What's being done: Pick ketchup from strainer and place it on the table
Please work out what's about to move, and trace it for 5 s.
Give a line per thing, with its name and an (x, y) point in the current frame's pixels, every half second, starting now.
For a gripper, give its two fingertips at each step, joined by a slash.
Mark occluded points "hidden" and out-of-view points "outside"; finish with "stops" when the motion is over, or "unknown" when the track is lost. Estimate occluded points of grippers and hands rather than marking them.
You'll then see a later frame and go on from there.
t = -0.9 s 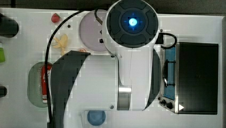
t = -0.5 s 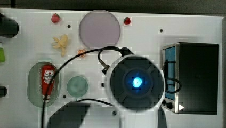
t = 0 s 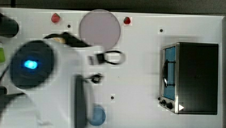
red ketchup bottle: hidden (48, 82) (48, 82) (48, 82) (48, 82) (47, 82) (46, 82) (53, 74) (80, 54) hidden hidden
gripper: (93, 74)/(73, 62) (49, 81)/(29, 78) (34, 79)/(14, 80) (48, 83)/(30, 82) (53, 86)/(37, 84) (53, 82)/(43, 81) (52, 84)/(41, 83) (46, 78)/(33, 75) (77, 57)/(64, 52) (129, 64)/(120, 56) (132, 79)/(123, 72)

